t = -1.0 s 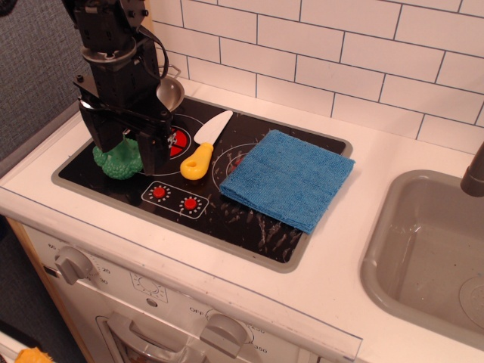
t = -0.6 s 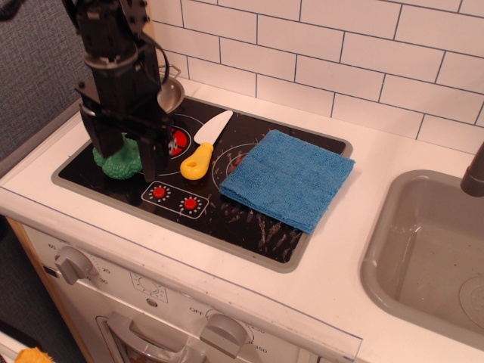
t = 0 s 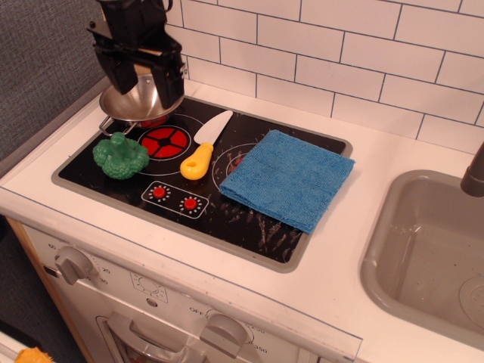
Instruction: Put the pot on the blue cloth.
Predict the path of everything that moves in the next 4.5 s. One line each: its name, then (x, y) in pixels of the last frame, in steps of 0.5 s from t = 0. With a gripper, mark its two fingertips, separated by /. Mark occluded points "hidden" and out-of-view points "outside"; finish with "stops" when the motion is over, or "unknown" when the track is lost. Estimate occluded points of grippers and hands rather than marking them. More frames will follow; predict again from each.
silver metal pot: (141, 101) (141, 101) (141, 101) (136, 100) (157, 84) (189, 80) (266, 127) (270, 158) (281, 166) (278, 166)
black robot gripper: (126, 92)/(169, 107) (133, 101)/(174, 116) (149, 117)/(181, 132) (160, 115)/(173, 121) (177, 92)/(188, 95) (208, 86)/(218, 86) (290, 150)/(301, 147) (284, 167)/(301, 170) (259, 132)/(296, 166) (219, 111)/(262, 141)

